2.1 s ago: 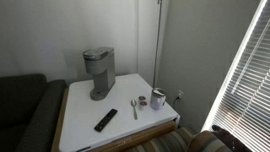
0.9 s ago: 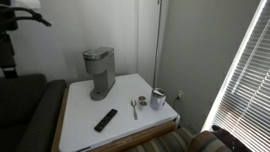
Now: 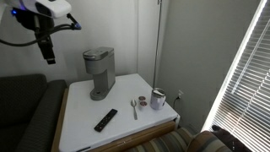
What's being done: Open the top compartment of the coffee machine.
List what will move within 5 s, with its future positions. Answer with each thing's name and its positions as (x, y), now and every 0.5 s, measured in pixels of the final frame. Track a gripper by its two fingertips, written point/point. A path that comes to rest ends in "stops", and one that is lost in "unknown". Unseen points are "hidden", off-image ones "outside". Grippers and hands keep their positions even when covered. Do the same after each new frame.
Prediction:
gripper: (53, 62)/(47, 47) (74, 58)/(69, 43) (83, 64)/(79, 51) (85, 64)/(83, 58) (83, 61)/(83, 61) (84, 60)/(84, 60) (86, 61)/(86, 61) (86, 61)/(86, 61) (87, 60)/(87, 60) (87, 58)/(87, 58) (88, 50)/(88, 50)

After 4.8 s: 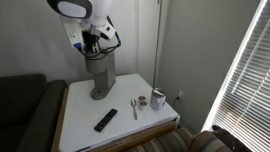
gray coffee machine lid: (96, 53) (96, 51) (96, 52) (96, 52) (96, 52) (96, 52) (97, 52) (97, 51) (98, 50) (98, 48) (98, 47)
gripper: (88, 53)/(88, 53) (88, 49)/(88, 49) (90, 47)/(89, 47) (91, 38)/(91, 38) (94, 39)/(94, 38) (91, 50)/(91, 50) (87, 54)/(87, 54) (89, 52)/(89, 52) (92, 49)/(92, 49) (93, 45)/(93, 45) (93, 40)/(93, 40)

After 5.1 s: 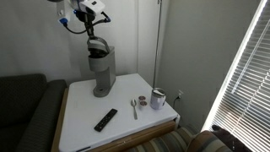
gripper: (93, 39)/(93, 39) (94, 37)/(94, 37) (95, 35)/(95, 35) (96, 33)/(96, 33) (97, 32)/(97, 32) (97, 32)/(97, 32) (97, 32)/(97, 32) (91, 37)/(91, 37) (82, 47)/(82, 47) (70, 49)/(69, 47) (54, 47)/(51, 38)

